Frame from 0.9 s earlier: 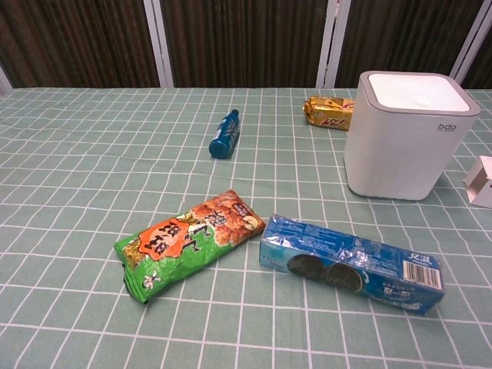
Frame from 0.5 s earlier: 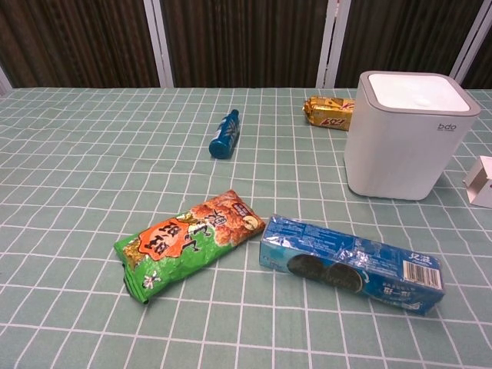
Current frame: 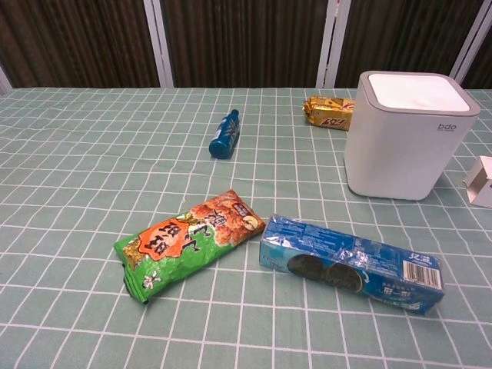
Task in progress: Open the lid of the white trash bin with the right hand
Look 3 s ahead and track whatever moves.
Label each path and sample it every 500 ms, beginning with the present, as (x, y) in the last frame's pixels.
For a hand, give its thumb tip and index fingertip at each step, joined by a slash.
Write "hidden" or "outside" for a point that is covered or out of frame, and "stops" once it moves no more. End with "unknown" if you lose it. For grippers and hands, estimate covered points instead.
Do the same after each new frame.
white trash bin lid: (418, 92) (418, 92) (418, 92) (419, 91) (420, 87) (417, 61) (416, 55)
right robot hand: outside outside (487, 150)/(431, 97) (469, 152)/(415, 97) (467, 146)/(416, 87) outside outside

